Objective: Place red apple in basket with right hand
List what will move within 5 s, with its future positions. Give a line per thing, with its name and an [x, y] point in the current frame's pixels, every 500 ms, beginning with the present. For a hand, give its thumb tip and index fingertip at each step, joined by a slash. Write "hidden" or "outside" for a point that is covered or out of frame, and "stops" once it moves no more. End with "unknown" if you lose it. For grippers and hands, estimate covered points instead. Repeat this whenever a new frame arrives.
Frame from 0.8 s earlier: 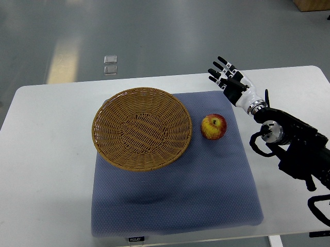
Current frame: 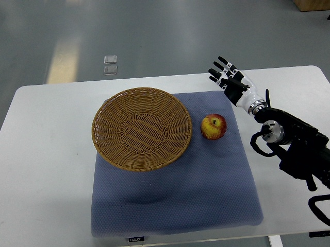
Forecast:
black and white robot hand: [210, 70]/[220, 58] [209, 71]/[219, 58] [210, 70]/[220, 57] [214, 61]/[224, 47] [203, 58]/[206, 29] [209, 83]/[202, 53] [219, 114]/[201, 87] [225, 134]/[200, 108] [223, 137]/[199, 112] [220, 138]/[198, 117] [217, 134]/[197, 116]

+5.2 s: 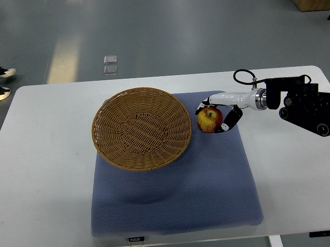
red apple: [210, 120] [208, 92] [169, 82] [158, 99] [147, 116] [144, 124] [142, 130] stops
black and white robot hand: [216, 132]/[196, 114] [213, 104]/[194, 85] [175, 96]/[153, 75] [164, 112]/[143, 92] [153, 128]/[132, 109] [153, 132]/[129, 112] [161, 120]/[134, 95] [174, 95]/[157, 66] [187, 78]/[188, 50] [199, 70]/[208, 50] [214, 62]/[223, 50]
human hand: outside outside outside outside outside outside [5, 67]/[14, 66] [15, 64]/[23, 64] [24, 57]/[31, 59] [29, 53]/[36, 56] [28, 49]/[35, 53]

